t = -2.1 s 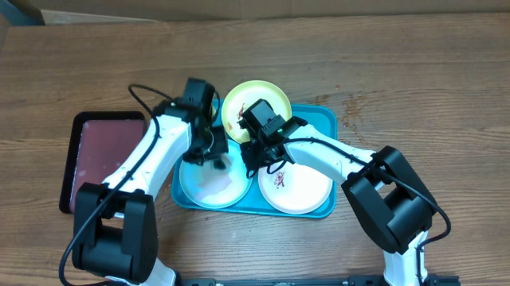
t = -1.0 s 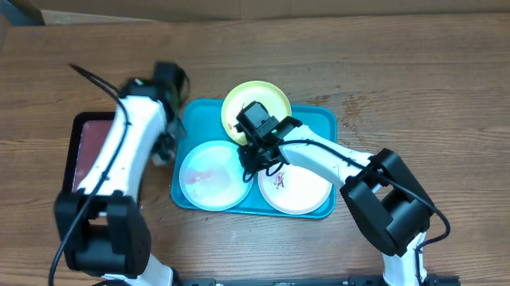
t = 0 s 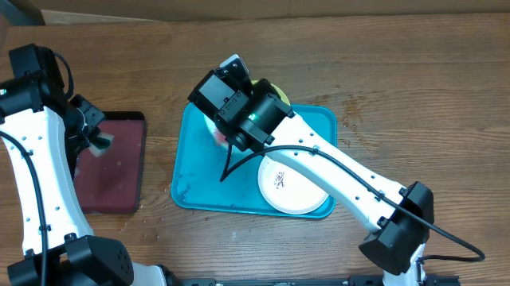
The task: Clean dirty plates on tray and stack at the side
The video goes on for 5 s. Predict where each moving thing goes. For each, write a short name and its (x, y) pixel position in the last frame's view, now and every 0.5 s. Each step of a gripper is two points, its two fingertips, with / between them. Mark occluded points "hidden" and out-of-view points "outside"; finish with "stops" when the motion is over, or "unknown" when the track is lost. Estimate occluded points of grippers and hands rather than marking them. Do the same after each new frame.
light blue plate: (232, 119) (222, 110) (217, 107) (257, 96) (327, 77) (398, 80) (379, 115) (371, 112) stops
green sponge: (99, 142) (102, 144) (104, 145) (104, 144) (104, 143) (104, 142) (104, 141) (105, 141) (105, 141) (107, 141) (114, 135)
robot's right gripper: (265, 93)/(265, 93) (246, 92)/(246, 92) (246, 89)/(246, 89) (246, 100)/(246, 100) (314, 84)/(314, 84) (448, 99)/(448, 99) (405, 129)/(407, 130) (368, 118)/(379, 123) (310, 99)/(327, 102) (279, 108)/(299, 105) (285, 116)/(301, 116)

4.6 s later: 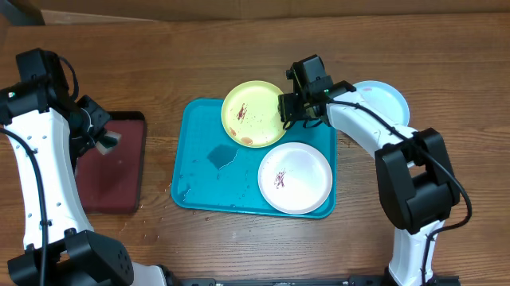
yellow plate: (257, 114) (257, 114) (247, 123) (225, 148) (219, 145) (214, 150) (215, 150) (216, 149) stops
green sponge: (107, 141) (115, 134) (132, 127) (166, 127) (216, 145) (216, 152) (201, 152) (207, 123) (213, 154) (176, 158) (121, 136)
robot's left gripper: (99, 136)/(99, 136) (102, 135)/(102, 134) (125, 123)/(125, 122) (165, 125)/(166, 125) (215, 138)/(216, 138) (219, 146)/(219, 146) (182, 157)/(182, 156) (206, 117)/(207, 117) (218, 155)/(219, 155) (180, 160)/(180, 160) (120, 125)/(120, 125)
robot's right gripper: (280, 110)/(300, 107) (287, 117)/(298, 117) (278, 126)/(280, 126) (257, 141)/(257, 141) (253, 151)/(253, 151) (249, 155)/(249, 155) (250, 154)/(250, 154) (252, 154)/(252, 154) (252, 153)/(252, 153) (250, 154)/(250, 154) (252, 146)/(252, 146)

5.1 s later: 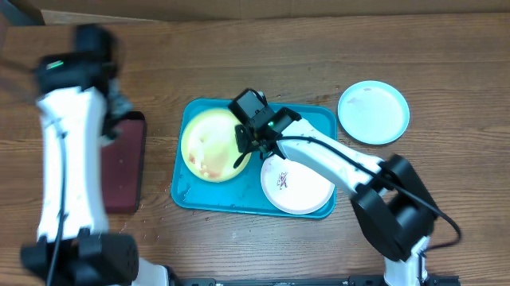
yellow plate: (216, 145) (222, 109) (227, 82) (271, 86) (339, 91) (391, 97) (376, 110) stops
white plate: (298, 178) (298, 178) (298, 178) (298, 178) (298, 178) (298, 178) (298, 178) (298, 178) (298, 178) (293, 178) (271, 177)
green sponge: (110, 132) (104, 146) (100, 156) (101, 156) (102, 155) stops
robot's left gripper: (99, 129)/(99, 128) (81, 152)/(81, 152) (93, 154)/(93, 154) (95, 153)/(95, 152) (95, 153)/(95, 152) (96, 151)/(96, 150) stops
robot's right gripper: (251, 137)/(251, 137) (243, 88)/(243, 88) (248, 78)/(248, 78) (295, 83)/(295, 83) (384, 92)/(384, 92) (416, 117)/(416, 117) (386, 112)/(405, 124) (308, 138)/(331, 136) (306, 148)/(329, 142) (302, 162)/(323, 152) (282, 150)/(290, 147)

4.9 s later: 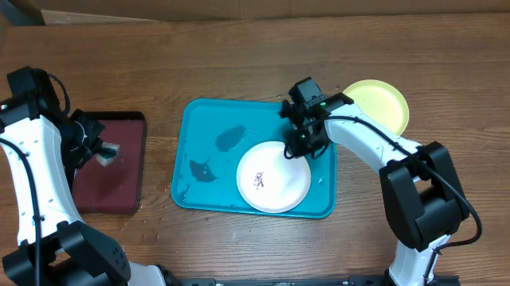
white plate: (273, 177) (264, 176) (260, 175) (249, 165) (239, 153) stops
green sponge: (105, 153) (105, 152) (105, 151) (115, 146) (167, 127) (237, 138) (240, 151) (228, 157) (218, 152) (221, 140) (191, 146)
robot's left gripper: (98, 149)/(98, 149) (98, 148)/(98, 148) (98, 148)/(98, 147) (101, 146)/(101, 145) (172, 122)/(173, 122) (232, 134)/(232, 134) (238, 147)/(238, 147) (230, 154)/(230, 154) (201, 135)/(201, 135) (240, 150)/(240, 150) (192, 161)/(192, 161)
robot's right gripper: (291, 153)/(298, 150) (289, 146)/(308, 146) (291, 181)/(304, 184) (282, 173)/(282, 173) (272, 158)/(272, 158) (276, 163)/(276, 163) (276, 161)/(276, 161) (275, 162)/(275, 162) (275, 163)/(275, 163) (276, 163)/(276, 163) (270, 164)/(270, 164)

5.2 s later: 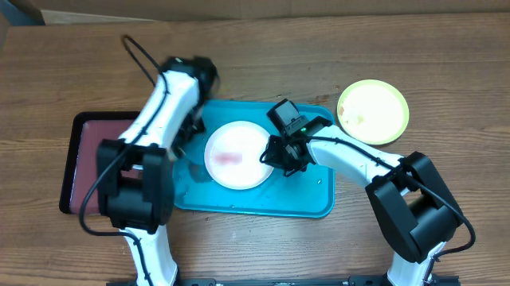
white plate: (240, 155) (235, 124) (229, 98) (217, 94) (245, 83) (342, 75) (374, 107) stops
green sponge: (179, 149) (135, 153) (100, 157) (106, 159) (106, 159) (107, 158) (106, 156) (105, 152) (111, 156) (117, 160) (119, 163)
robot's left gripper: (167, 141)/(167, 141) (102, 132)/(102, 131) (94, 156)/(94, 156) (98, 156)/(99, 156) (99, 156)/(99, 156) (100, 155)/(100, 155) (100, 154)/(100, 154) (98, 148)/(98, 148) (102, 153)/(104, 151) (111, 161)/(112, 159) (114, 162)/(118, 157)
robot's right gripper: (275, 163)/(275, 163) (272, 129)/(272, 129) (261, 98)/(261, 98) (242, 93)/(242, 93) (277, 86)/(277, 86) (395, 85)/(395, 85) (400, 124)/(408, 130) (341, 112)/(370, 131) (259, 137)/(292, 136) (234, 154)/(267, 146) (234, 152)/(267, 144)

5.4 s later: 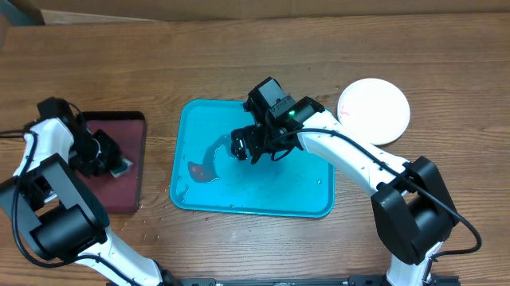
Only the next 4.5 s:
green sponge: (119, 166) (115, 162) (118, 167) (120, 172) (119, 172) (116, 169) (121, 177) stops
black tray of reddish water: (104, 162) (104, 162) (104, 164) (106, 169) (106, 169) (106, 169) (108, 174) stops
robot's left gripper: (111, 168)/(120, 158) (102, 151)/(102, 151) (113, 164)/(113, 164) (116, 167)/(120, 162) (119, 178)/(123, 173) (98, 162)/(102, 157) (102, 173)/(108, 167) (70, 136)/(79, 126) (60, 146)/(92, 111) (108, 193)/(140, 163)
robot's right gripper: (234, 152)/(267, 144) (233, 151)/(266, 143) (233, 150)/(266, 142) (233, 151)/(266, 143) (234, 151)/(267, 142) (234, 150)/(267, 142) (235, 149)/(268, 141) (242, 141)/(278, 135) (281, 141)/(325, 139) (327, 177)/(375, 177)

